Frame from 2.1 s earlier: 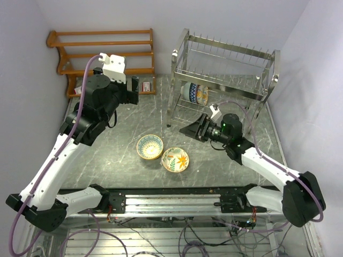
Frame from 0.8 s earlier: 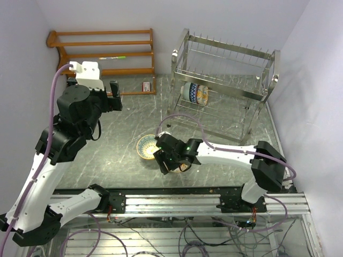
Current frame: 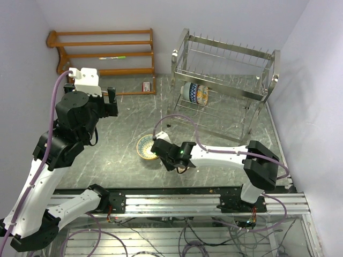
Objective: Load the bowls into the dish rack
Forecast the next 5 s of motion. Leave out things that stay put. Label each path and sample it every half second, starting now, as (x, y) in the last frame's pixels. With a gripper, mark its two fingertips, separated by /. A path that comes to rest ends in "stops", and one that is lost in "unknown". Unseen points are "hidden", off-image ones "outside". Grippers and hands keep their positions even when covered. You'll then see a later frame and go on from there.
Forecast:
white bowl with orange flowers: hidden (180, 152) (171, 131) (180, 114) (182, 105) (183, 105) (182, 107) stops
robot's left gripper: (88, 94)/(114, 96) (89, 92)/(114, 94) (87, 85)/(113, 87) (87, 82)/(114, 86) (90, 80)/(116, 85) (91, 81)/(117, 86) (92, 81)/(118, 86) (92, 81)/(118, 86) (95, 81)/(121, 86) (101, 78)/(126, 82) (91, 82)/(117, 84)
robot's right gripper: (168, 165)/(169, 164) (172, 152)/(173, 152) (171, 127)/(172, 128) (183, 108)/(183, 109) (185, 99)/(186, 100) (185, 100)/(185, 101) (185, 102)/(185, 103) (184, 99)/(185, 102) (185, 100)/(188, 104) (167, 135)/(171, 137) (140, 150)/(145, 144)

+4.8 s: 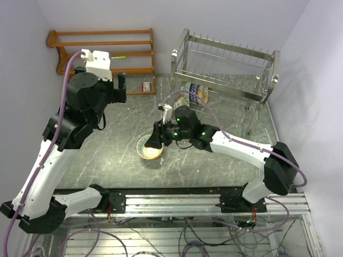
yellow bowl with teal pattern: (150, 147) hidden hidden (150, 146) (152, 139) (170, 133) (186, 122) (190, 111) stops
robot's left gripper: (97, 80)/(123, 83) (82, 84)/(109, 85) (77, 87)/(104, 87) (77, 87)/(105, 88) (79, 89)/(106, 90) (80, 87)/(108, 87) (87, 84)/(113, 86) (92, 82)/(118, 85) (98, 81)/(122, 86) (101, 81)/(125, 86) (101, 80)/(126, 86)
robot's right gripper: (145, 145)/(151, 141) (140, 165)/(147, 158) (141, 163)/(147, 156) (141, 155)/(142, 154) (144, 149)/(145, 148) (166, 133)/(167, 133) (185, 117)/(185, 117) (192, 106)/(193, 107) (195, 102)/(195, 103) (195, 104)/(195, 105) (194, 104)/(194, 106)

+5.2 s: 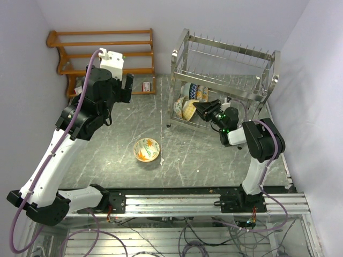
white bowl with orange flowers: (146, 150) (146, 150) (146, 150) (146, 150) (146, 150) hidden hidden (168, 141) (182, 131) (194, 116) (197, 109)
robot's left gripper: (102, 80)/(126, 86) (102, 80)/(127, 86) (103, 80)/(127, 86) (101, 79)/(125, 83) (67, 86)/(96, 85) (58, 93)/(87, 91) (60, 95)/(89, 93) (65, 91)/(94, 89) (76, 85)/(104, 85) (79, 82)/(106, 83) (82, 80)/(110, 81)
robot's right gripper: (194, 103)/(194, 106) (194, 99)/(195, 105) (193, 101)/(194, 106) (160, 133)/(164, 135) (132, 153)/(140, 147) (139, 167)/(146, 159) (143, 159)/(144, 157) (162, 134)/(163, 134) (180, 128)/(180, 128) (193, 110)/(193, 111) (198, 102)/(198, 103)

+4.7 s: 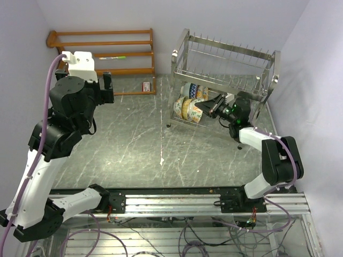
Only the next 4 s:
robot's left gripper: (80, 81)/(108, 82) (86, 79)/(113, 81) (91, 79)/(117, 83) (92, 80)/(117, 84) (92, 81)/(118, 85) (92, 81)/(118, 85) (96, 80)/(121, 84) (102, 77)/(127, 81) (108, 79)/(132, 81)
robot's right gripper: (196, 104)/(196, 105) (200, 101)/(200, 101) (198, 106)/(198, 107) (199, 106)/(199, 107) (198, 105)/(200, 111) (200, 100)/(203, 108) (199, 100)/(202, 108) (187, 116)/(190, 122) (172, 136)/(185, 136)

